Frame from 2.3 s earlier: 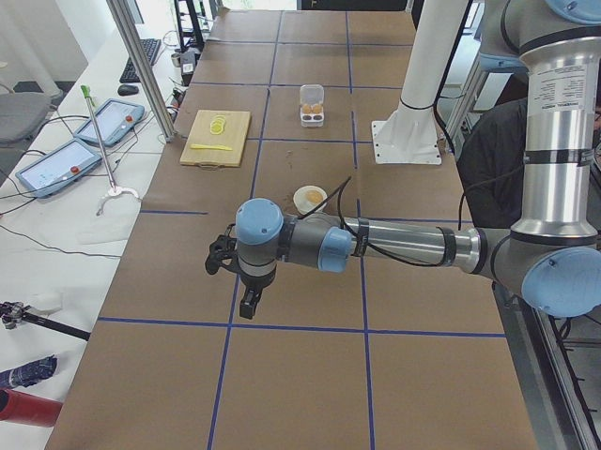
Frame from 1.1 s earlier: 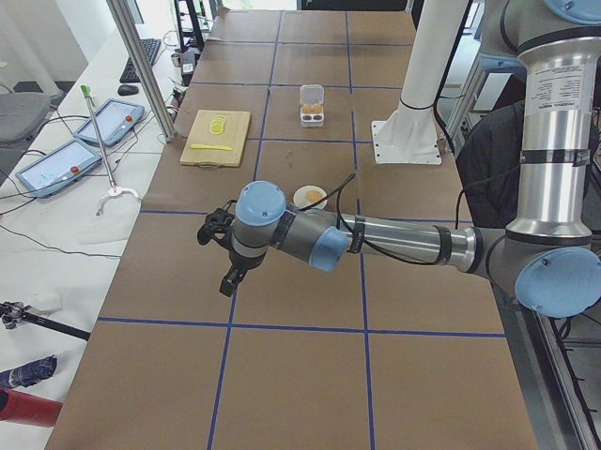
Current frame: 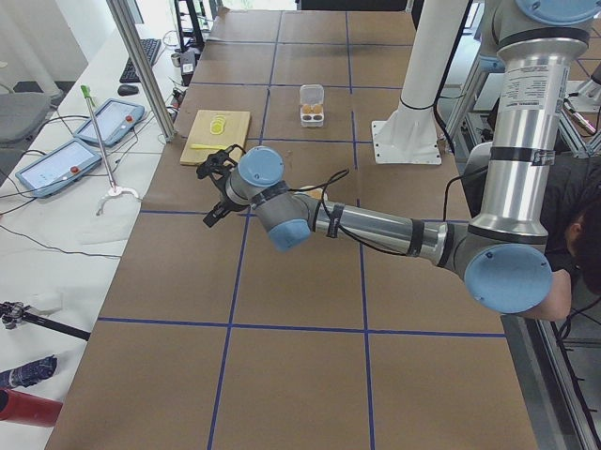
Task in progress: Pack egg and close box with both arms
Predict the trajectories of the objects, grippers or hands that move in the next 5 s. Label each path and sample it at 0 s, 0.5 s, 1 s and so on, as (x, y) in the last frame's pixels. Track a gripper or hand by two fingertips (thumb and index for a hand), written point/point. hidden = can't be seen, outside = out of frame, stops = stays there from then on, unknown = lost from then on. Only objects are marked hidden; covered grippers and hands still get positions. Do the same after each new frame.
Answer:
human hand on the left: outside outside outside outside outside outside outside (516, 317)/(507, 332) (511, 301)/(503, 313) (509, 288)/(500, 297) (514, 292)/(504, 303)
robot's left gripper: (212, 221)/(235, 201) (235, 201)/(252, 180) (268, 192)/(278, 171) (289, 193)/(293, 177) (298, 200)/(301, 185) (304, 203)/(308, 188) (309, 203)/(312, 188) (310, 206)/(313, 192) (311, 207)/(314, 192) stops

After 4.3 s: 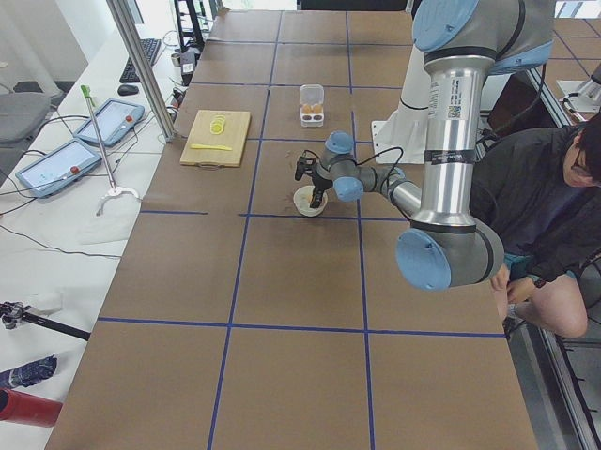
brown egg: (314, 197) (313, 198) (309, 198) (298, 191) (296, 161) (296, 127) (297, 93) (303, 99) (306, 100) (310, 102) (312, 105)
human hand on the left: (506, 286)/(499, 294) (512, 290)/(502, 300) (518, 294)/(509, 305) (527, 296)/(520, 307) (530, 298)/(524, 309) (532, 301)/(526, 310) (534, 304)/(528, 311) (537, 304)/(530, 313) (534, 305)/(526, 317) (544, 276)/(547, 291) (552, 277)/(559, 296)
robot's left gripper: (312, 207)/(315, 193) (313, 207)/(316, 196) (313, 206)/(315, 196) (299, 200)/(301, 190) (285, 157)/(289, 147) (288, 113)/(293, 104) (296, 100)/(301, 91) (302, 107)/(307, 99) (306, 107)/(310, 99) (308, 108)/(314, 101) (312, 109)/(319, 102)

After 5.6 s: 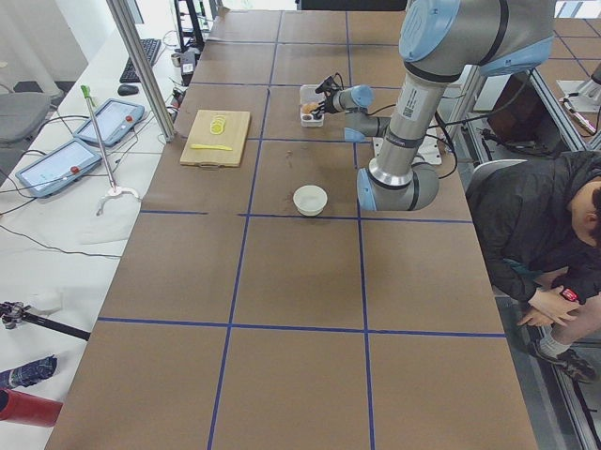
human hand on the left: (565, 291)/(576, 313) (565, 290)/(574, 307) (565, 289)/(573, 301) (561, 288)/(570, 300) (557, 288)/(567, 300) (553, 288)/(565, 299) (555, 288)/(566, 299) (557, 288)/(566, 299) (559, 288)/(567, 299) outside outside
human hand on the right: (528, 312)/(518, 324) (526, 307)/(516, 317) (524, 303)/(513, 310) outside outside outside outside outside (515, 297)/(506, 303) outside outside
robot's left gripper: (312, 112)/(319, 106) (312, 112)/(318, 106) (312, 112)/(318, 106) (311, 112)/(320, 104) (309, 107)/(322, 96) (301, 98)/(315, 85) (281, 108)/(295, 95) (246, 136)/(261, 124) (214, 191)/(232, 176) (217, 262)/(233, 236) (253, 300)/(263, 268)
robot's right gripper: (300, 5)/outside (300, 5)/outside (300, 5)/outside (300, 5)/outside (299, 5)/outside (299, 5)/outside (299, 5)/outside (298, 4)/outside (297, 2)/outside (296, 8)/(297, 3) (300, 32)/(301, 26)

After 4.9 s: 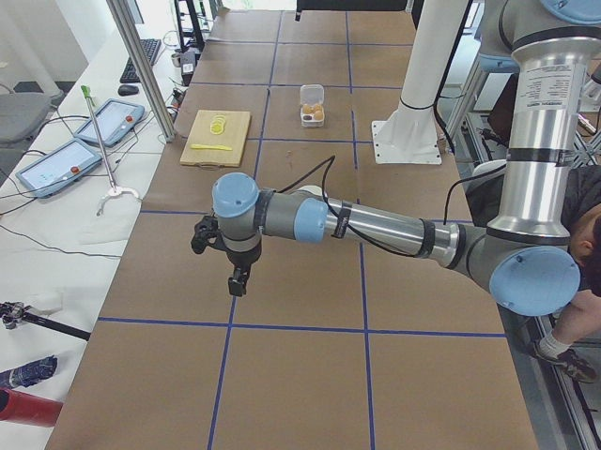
robot's left gripper: (243, 291)/(254, 261) (261, 307)/(270, 275) stops
robot's right gripper: (299, 24)/(300, 19) (305, 53)/(307, 46) (312, 77)/(313, 70) (317, 87)/(317, 80) (319, 98)/(320, 90) (318, 97)/(319, 89) (307, 85)/(308, 75) (293, 61)/(293, 50) (293, 29)/(291, 19) (307, 8)/outside (316, 5)/outside

